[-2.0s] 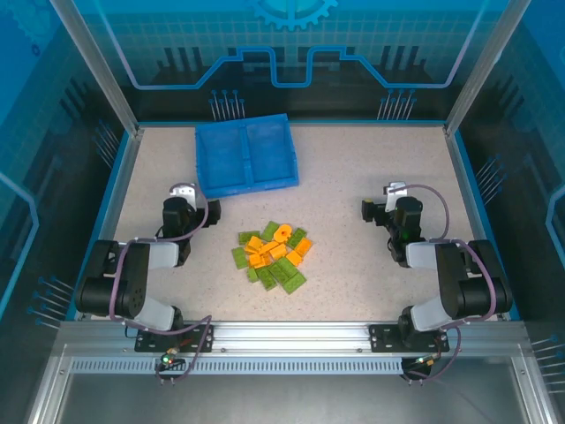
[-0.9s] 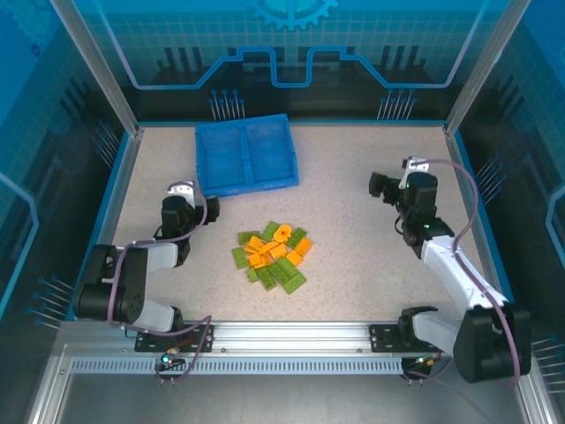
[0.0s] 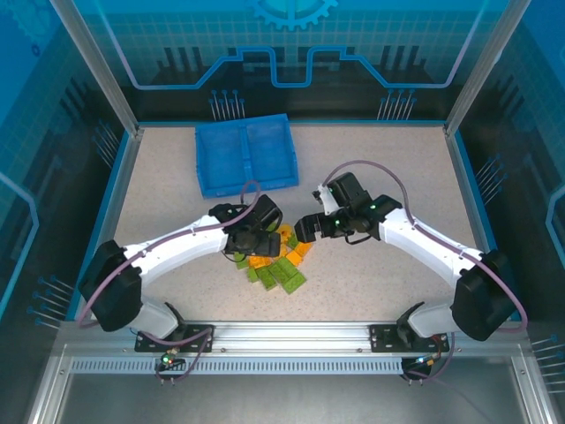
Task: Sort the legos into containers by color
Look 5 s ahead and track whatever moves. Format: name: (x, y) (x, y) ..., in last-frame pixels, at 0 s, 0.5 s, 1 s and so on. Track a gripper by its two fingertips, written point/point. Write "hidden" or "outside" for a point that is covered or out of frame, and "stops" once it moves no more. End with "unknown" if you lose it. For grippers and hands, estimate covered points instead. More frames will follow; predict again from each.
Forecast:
robot's left gripper: (241, 247)/(270, 248) (245, 243)/(264, 245) (250, 244)/(262, 246) (242, 215)/(251, 215) (216, 160)/(224, 158) (218, 162)/(233, 157) (239, 172)/(256, 176) (225, 206)/(247, 224) (222, 212)/(245, 231) (217, 210)/(245, 232) (173, 201)/(211, 210)
robot's right gripper: (299, 234)/(326, 228) (304, 236)/(331, 231) (304, 236)/(332, 232) (306, 233)/(334, 229) (308, 228)/(336, 225) (310, 226)/(339, 223) (300, 239)/(326, 239) (294, 241)/(316, 241) (297, 248)/(315, 248) (310, 249)/(319, 249) (247, 179)/(255, 176)

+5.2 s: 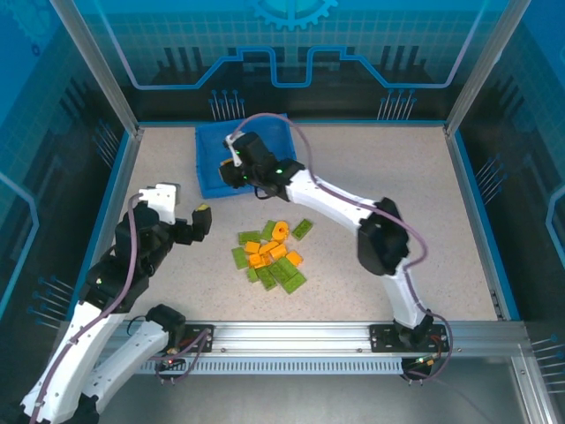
green rectangular lego brick: (249, 238) (249, 238) (249, 238) (249, 238) (249, 238) (245, 238) hidden hidden hidden (278, 162) (281, 163)
robot's left gripper: (165, 201)/(203, 206) (164, 201)/(202, 205) (168, 202)/(205, 205) (214, 225)/(244, 217) (231, 236)/(259, 230) (235, 240)/(257, 236) (230, 239)/(249, 236) (259, 154)/(279, 151) (259, 157)/(279, 153) (257, 148)/(280, 144) (243, 177)/(265, 183)
robot's right gripper: (225, 171)/(233, 168) (211, 180)/(221, 175) (213, 183)/(224, 178) (290, 192)/(310, 187) (305, 219)/(328, 216) (306, 221)/(329, 218) (304, 225)/(327, 222) (306, 221)/(329, 218) (312, 219)/(336, 216) (312, 219)/(336, 216) (306, 221)/(328, 225)

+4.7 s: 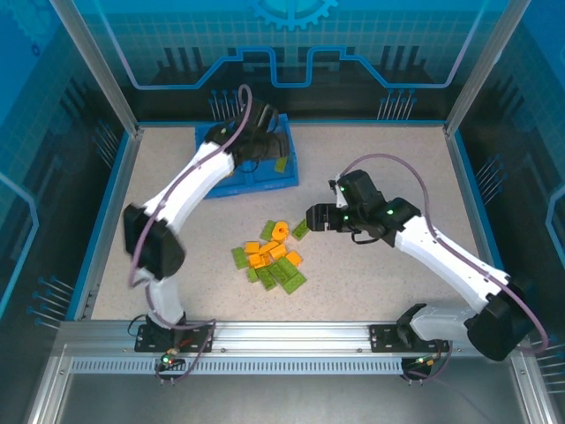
green rectangular lego brick: (302, 229) (302, 229) (305, 233) (313, 224) hidden hidden (265, 170) (265, 170) (265, 170) hidden hidden
robot's left gripper: (258, 150)/(282, 147) (234, 197)/(258, 216) (240, 222)/(256, 256) (239, 222)/(254, 257) (225, 204)/(249, 234) (222, 202)/(249, 229) (227, 198)/(255, 215) (267, 224)/(292, 228) (274, 228)/(294, 231) (273, 229)/(291, 232) (283, 229)/(292, 231)
robot's right gripper: (311, 219)/(335, 219) (298, 223)/(319, 227) (300, 230)/(312, 233) (305, 210)/(313, 211) (263, 161)/(271, 158) (258, 168)/(271, 163) (278, 165)/(294, 162) (323, 216)/(349, 213) (326, 224)/(353, 222) stops

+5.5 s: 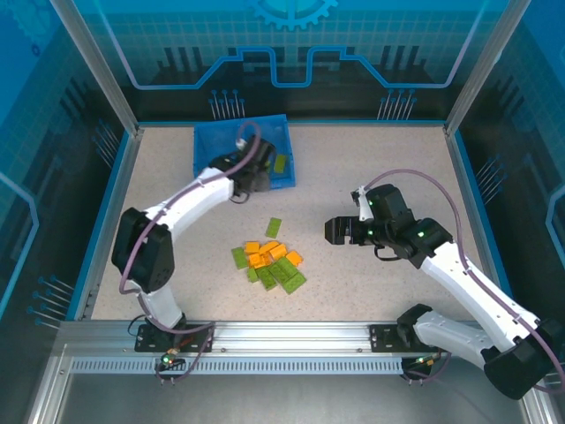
green rectangular lego brick: (274, 227) (274, 227) (274, 227) (274, 227) (274, 227) (274, 229) hidden hidden (260, 160) stops
robot's left gripper: (249, 181)/(259, 181) (220, 156)/(230, 153) (218, 164)/(233, 160) (223, 169)/(244, 177) (224, 224)/(245, 255) (227, 228)/(245, 259) (224, 224)/(244, 256) (220, 221)/(241, 251) (219, 220)/(241, 250) (224, 215)/(249, 238) (240, 229)/(268, 233)
robot's right gripper: (328, 229)/(355, 228) (330, 229)/(356, 229) (326, 231)/(352, 230) (280, 222)/(306, 222) (262, 226)/(283, 224) (269, 230)/(279, 230) (275, 203)/(287, 201) (256, 150)/(268, 148) (254, 151)/(269, 147) (290, 176)/(311, 170) (329, 224)/(358, 219)

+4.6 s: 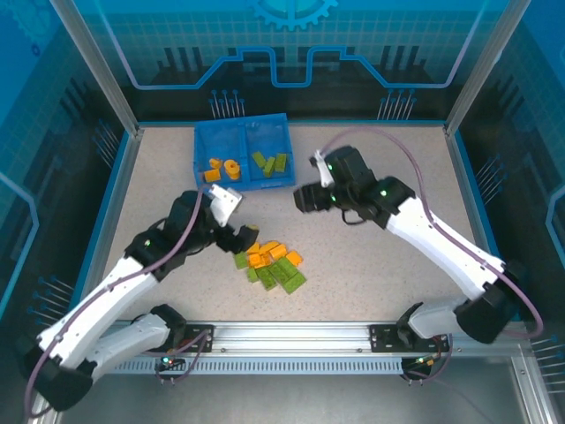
orange lego brick: (252, 247) (252, 247) (252, 247) (253, 248) (254, 238) hidden hidden hidden (234, 153) stops
robot's left gripper: (230, 211)/(255, 229) (238, 233)/(267, 234) (241, 245)/(260, 243) (244, 250)/(260, 249) (244, 220)/(257, 219) (206, 152)/(218, 148) (212, 148)/(228, 142) (222, 143)/(239, 138) (255, 208)/(270, 216) (256, 247)/(274, 251) (248, 259)/(266, 262)
robot's right gripper: (299, 196)/(321, 189) (328, 225)/(357, 220) (323, 219)/(351, 216) (320, 215)/(348, 213) (307, 219)/(332, 215) (302, 220)/(327, 216) (311, 222)/(337, 218) (299, 232)/(326, 227) (287, 240)/(311, 235) (312, 249)/(338, 247) (314, 250)/(340, 248)

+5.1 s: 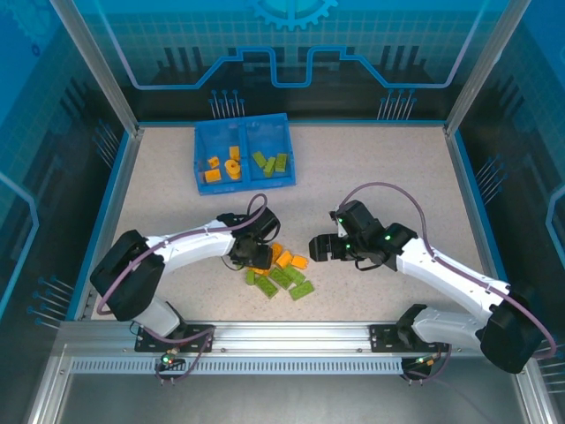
stepped orange lego piece: (260, 266) (258, 253) (243, 203) hidden (217, 157) (216, 156) (216, 155) (216, 155) (216, 155) (216, 155) hidden
long orange lego brick: (274, 253) (275, 251) (275, 249) (275, 249) (275, 249) (275, 249) (275, 249) (275, 249) (274, 249) (251, 202) (230, 160)
robot's left gripper: (248, 261)/(264, 263) (252, 257)/(261, 259) (222, 185)/(232, 184) (210, 157)/(217, 154) (212, 154)/(227, 149) (253, 173)/(267, 178) (264, 229)/(279, 235) (269, 239)/(288, 241) (271, 242)/(280, 243) (238, 182)/(247, 182) (215, 155)/(226, 153)
robot's right gripper: (314, 250)/(340, 248) (311, 251)/(336, 249) (305, 242)/(328, 238) (313, 241)/(336, 237) (316, 242)/(340, 238) (305, 246)/(330, 242) (291, 250)/(315, 246) (311, 253)/(335, 251) (314, 254)/(338, 252) (314, 252)/(339, 251) (318, 250)/(343, 248)

